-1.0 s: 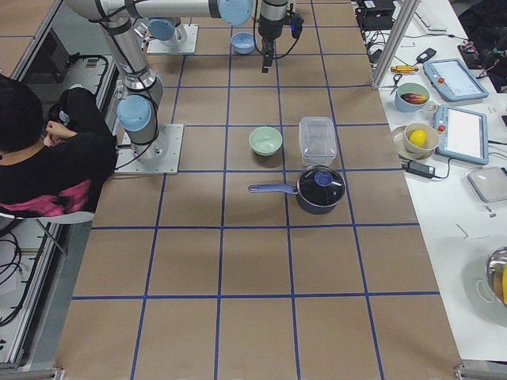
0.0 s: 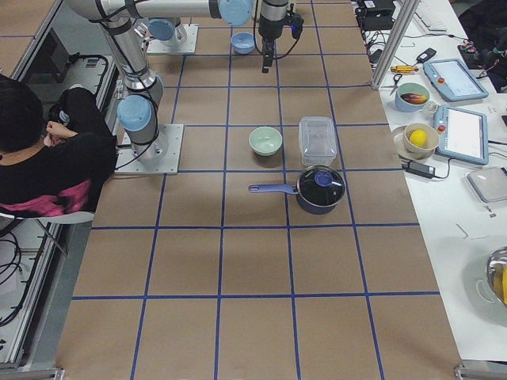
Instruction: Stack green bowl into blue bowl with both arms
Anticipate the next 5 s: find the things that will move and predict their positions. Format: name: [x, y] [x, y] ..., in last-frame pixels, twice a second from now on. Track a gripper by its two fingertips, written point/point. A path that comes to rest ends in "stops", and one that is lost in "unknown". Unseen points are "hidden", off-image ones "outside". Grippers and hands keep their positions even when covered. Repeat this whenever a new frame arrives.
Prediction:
green bowl: [265, 141] [265, 141] [265, 141] [265, 141] [265, 141] [265, 142] [267, 140] [274, 128] [278, 120] [279, 115] [281, 106]
blue bowl: [243, 43] hidden hidden [243, 43] [245, 43] [248, 43] [260, 42] [279, 59] hidden hidden hidden
right gripper: [265, 73]/[265, 68] [271, 100]/[272, 95] [273, 130]/[275, 124] [269, 153]/[271, 145] [267, 162]/[268, 154] [266, 161]/[266, 155] [266, 158]/[267, 153] [274, 145]/[275, 141] [279, 137]/[280, 133] [281, 132]/[281, 128] [282, 122]/[282, 119]
left gripper: outside outside outside [242, 53]/[242, 48] [244, 53]/[244, 48] [248, 52]/[248, 49] [260, 51]/[260, 48] [279, 67]/[279, 65] [287, 77]/[287, 74] [286, 81]/[286, 77] [286, 84]/[286, 79]

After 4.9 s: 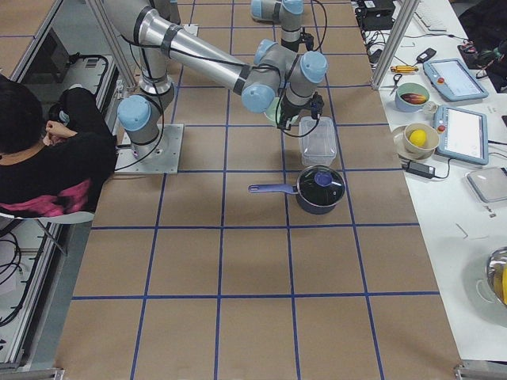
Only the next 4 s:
green bowl: [280, 111] [283, 93] [285, 76] [286, 68] [285, 72] stops
right gripper: [282, 128]/[282, 124] [284, 108]/[284, 104] [285, 88]/[285, 84] [287, 77]/[287, 74] [289, 81]/[288, 77] [290, 82]/[288, 77] [292, 81]/[290, 76] [287, 78]/[286, 73] [273, 74]/[274, 69]

